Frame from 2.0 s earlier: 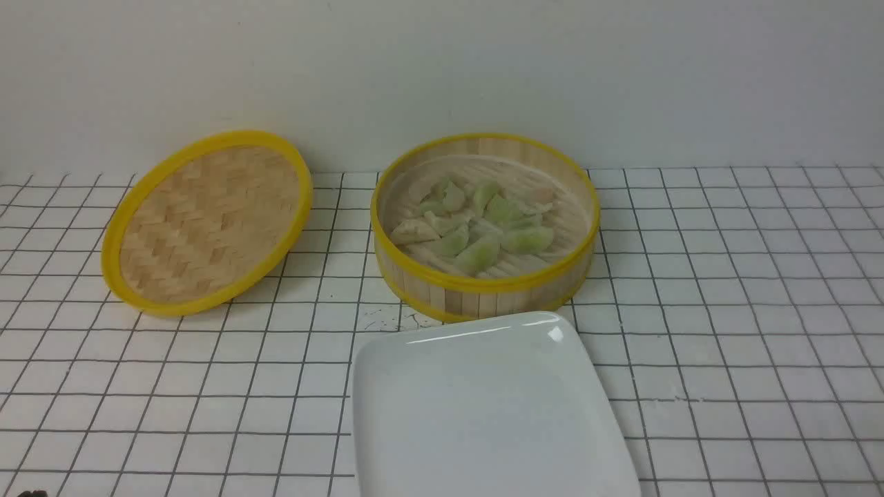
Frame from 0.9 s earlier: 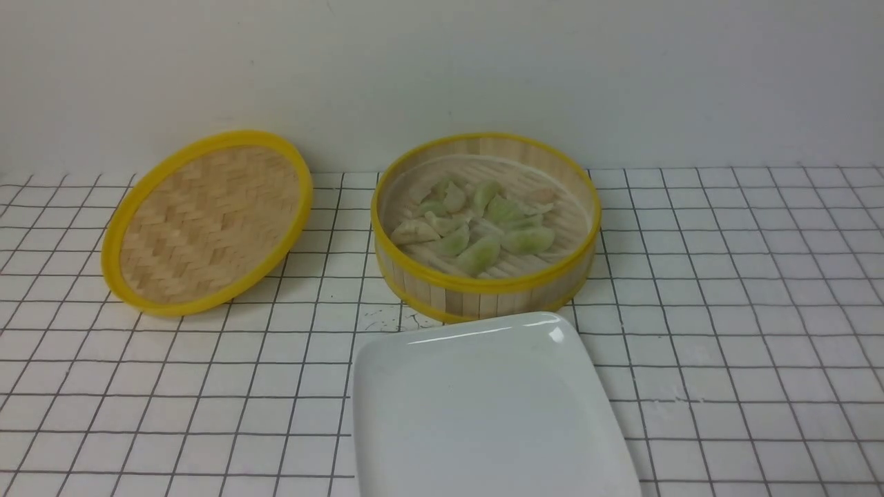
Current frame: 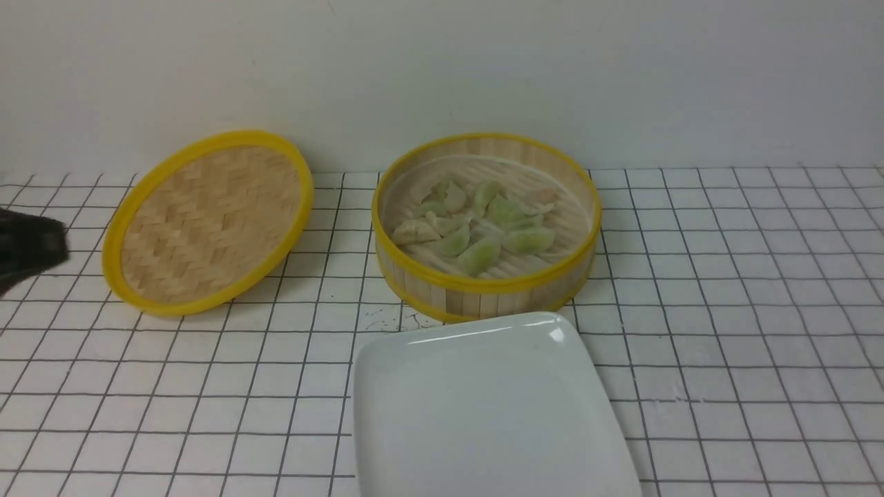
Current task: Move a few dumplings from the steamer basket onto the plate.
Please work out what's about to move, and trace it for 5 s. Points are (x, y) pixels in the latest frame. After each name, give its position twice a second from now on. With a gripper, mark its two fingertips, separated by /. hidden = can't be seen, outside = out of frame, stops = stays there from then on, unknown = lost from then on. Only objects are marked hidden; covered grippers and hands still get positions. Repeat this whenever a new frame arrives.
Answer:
pale beige dumpling: (413, 231) (413, 231) (413, 231) (413, 231) hidden (408, 167) (394, 314) (387, 413) stops
robot's left gripper: (57, 243)/(57, 243) (335, 204)/(335, 204) (400, 186)/(402, 187) (408, 218)/(432, 237) (404, 223)/(417, 230) (403, 145)/(422, 151) (418, 371)/(444, 387) (376, 260)/(376, 260) (221, 277)/(221, 277) (208, 323)/(208, 323) (213, 313)/(213, 313)
robot's right gripper: outside outside (834, 346)/(834, 346) (821, 332)/(821, 332) (823, 337)/(823, 337) (821, 337)/(821, 337) (787, 310)/(787, 310) (620, 165)/(630, 164) (520, 231)/(561, 223) (525, 224)/(539, 220) (546, 293)/(564, 287)

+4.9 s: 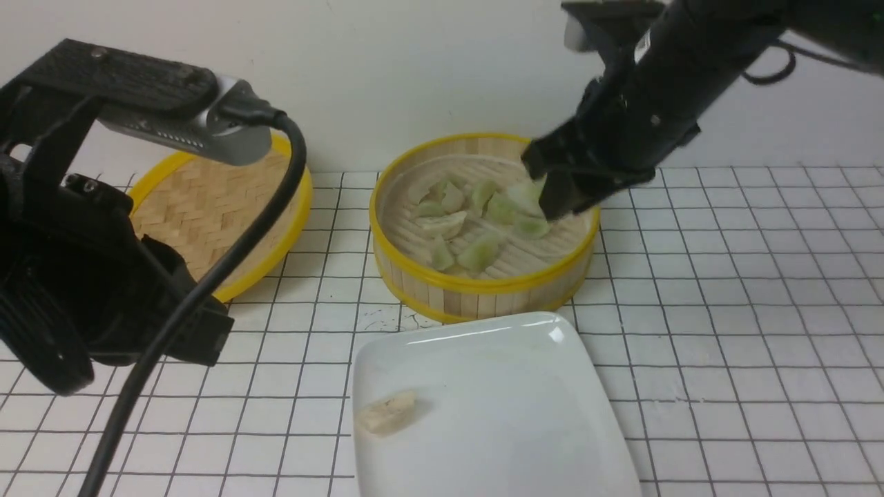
green dumpling: (530, 196) (512, 391) (533, 363) stops
green dumpling: (530, 225) hidden (530, 225) (535, 222) (525, 195) (509, 319) (485, 381) (459, 416) (449, 431) stops
robot's left gripper: (209, 321)/(209, 321) (231, 270)/(231, 270) (226, 282)/(226, 282) (206, 324)/(206, 324) (200, 336)/(200, 336) (202, 334)/(202, 334) (211, 316)/(211, 316) (217, 303)/(217, 303) (248, 261)/(248, 261) (126, 223)/(126, 223) (48, 335)/(48, 335)
robot's right gripper: (550, 212)/(568, 208) (496, 388)/(525, 374) (516, 175)/(560, 162) (512, 233)/(550, 222) (526, 219)/(540, 215) (501, 316)/(517, 310) (482, 365)/(522, 346) (740, 124)/(740, 124) outside outside outside

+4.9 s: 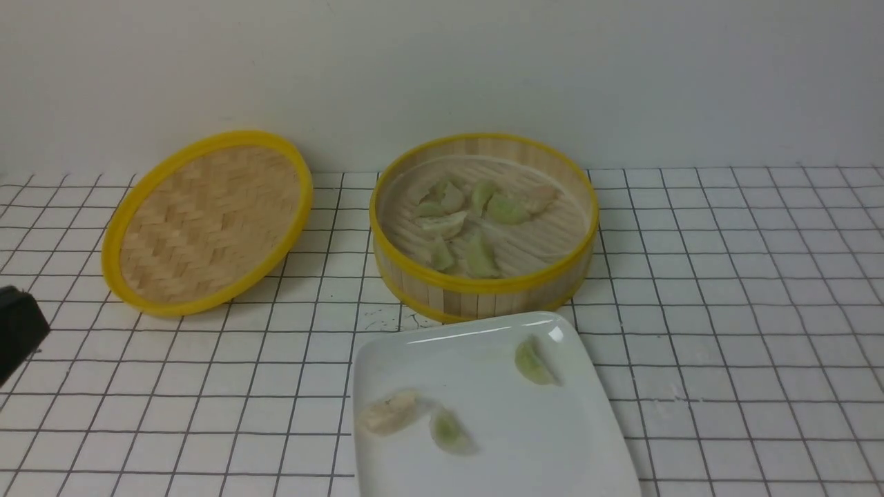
robot's left gripper: (28, 309)/(28, 309) (86, 381)/(86, 381) (48, 479)/(48, 479) outside stops

